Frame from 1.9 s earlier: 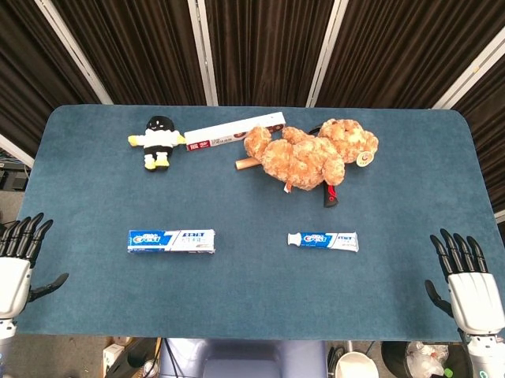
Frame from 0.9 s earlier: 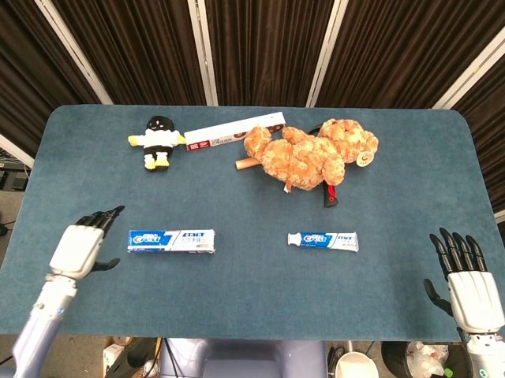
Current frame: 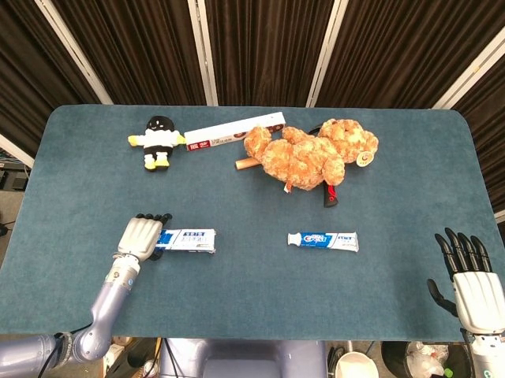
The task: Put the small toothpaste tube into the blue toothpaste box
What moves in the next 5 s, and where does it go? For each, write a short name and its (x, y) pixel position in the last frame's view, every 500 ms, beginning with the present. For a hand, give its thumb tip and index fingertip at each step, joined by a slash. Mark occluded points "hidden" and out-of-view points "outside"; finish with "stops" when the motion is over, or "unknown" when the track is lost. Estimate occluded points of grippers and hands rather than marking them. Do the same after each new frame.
blue toothpaste box: (172, 240) (181, 228) (188, 213) (180, 190) (175, 187) (173, 190) (176, 193) (194, 201) (228, 200) (259, 195) (268, 189)
small toothpaste tube: (324, 241) (324, 241) (324, 241) (324, 241) (324, 241) (324, 241) (327, 240) (364, 221) (385, 204) (395, 192) (390, 194)
left robot hand: (160, 254)/(170, 216) (170, 243)/(176, 215) (176, 224)/(182, 200) (169, 202)/(173, 177) (166, 200)/(170, 174) (163, 202)/(169, 177) (166, 206)/(171, 180) (184, 213)/(190, 189) (217, 211)/(222, 188) (247, 206)/(251, 183) (256, 200)/(260, 176)
right robot hand: (429, 280)/(436, 235) (424, 275)/(429, 230) (411, 261)/(413, 215) (363, 247)/(357, 211) (327, 250)/(319, 216) (328, 250)/(319, 220) (334, 250)/(329, 224) (369, 231)/(367, 207) (391, 214)/(389, 189) (403, 202)/(401, 176) (400, 205)/(396, 179)

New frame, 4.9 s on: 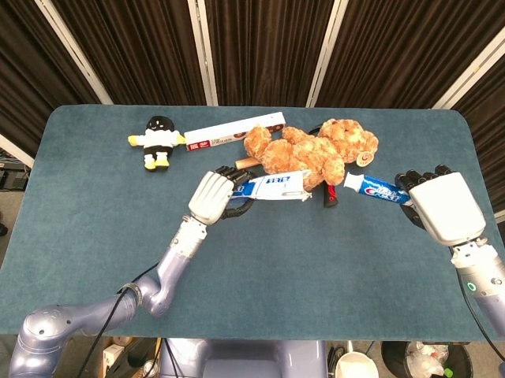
blue toothpaste box: (264, 188) (285, 191) (290, 191) (289, 192) (291, 195) (300, 196) (305, 197) (313, 197) (324, 197) (326, 196) (317, 190)
small toothpaste tube: (391, 193) (386, 196) (379, 200) (368, 205) (355, 205) (351, 203) (356, 198) (360, 194) (359, 196) (355, 194) (352, 186)
left robot hand: (252, 199)/(256, 176) (272, 202)/(277, 178) (277, 201)/(283, 176) (276, 201)/(283, 176) (277, 204)/(283, 180) (285, 206)/(291, 183) (293, 209)/(300, 184) (302, 209)/(310, 183) (309, 209)/(317, 182) (309, 207)/(315, 181) (299, 203)/(302, 177)
right robot hand: (401, 204)/(397, 178) (395, 207)/(391, 181) (390, 212)/(384, 186) (380, 216)/(373, 191) (372, 216)/(360, 191) (372, 214)/(358, 189) (379, 209)/(365, 185) (384, 206)/(370, 182) (388, 208)/(367, 174) (392, 207)/(366, 166) (412, 195)/(389, 152)

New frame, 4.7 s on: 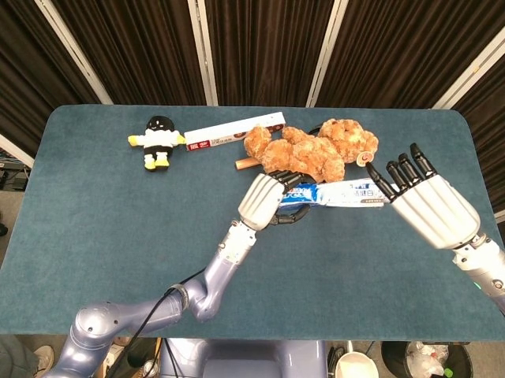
blue toothpaste box: (324, 195) (312, 187) (267, 189) (236, 188) (218, 187) (222, 180) (216, 192) (201, 216) (196, 228) stops
small toothpaste tube: (353, 192) (352, 182) (309, 181) (276, 179) (239, 180) hidden hidden hidden hidden hidden hidden
left robot hand: (308, 206)/(313, 180) (293, 200)/(294, 174) (250, 207)/(248, 180) (223, 210)/(218, 179) (207, 212)/(199, 173) (205, 206)/(197, 174) (200, 213)/(197, 188) (185, 233)/(184, 211) (181, 243)/(183, 223) (182, 250)/(185, 223) (183, 254)/(186, 217)
right robot hand: (394, 205)/(368, 164) (424, 189)/(402, 145) (450, 184)/(428, 135) (457, 184)/(434, 132) (455, 184)/(432, 133) (455, 184)/(432, 133) (453, 186)/(430, 134) (420, 215)/(413, 167) (414, 231)/(413, 184) (415, 237)/(415, 190) (413, 236)/(413, 189)

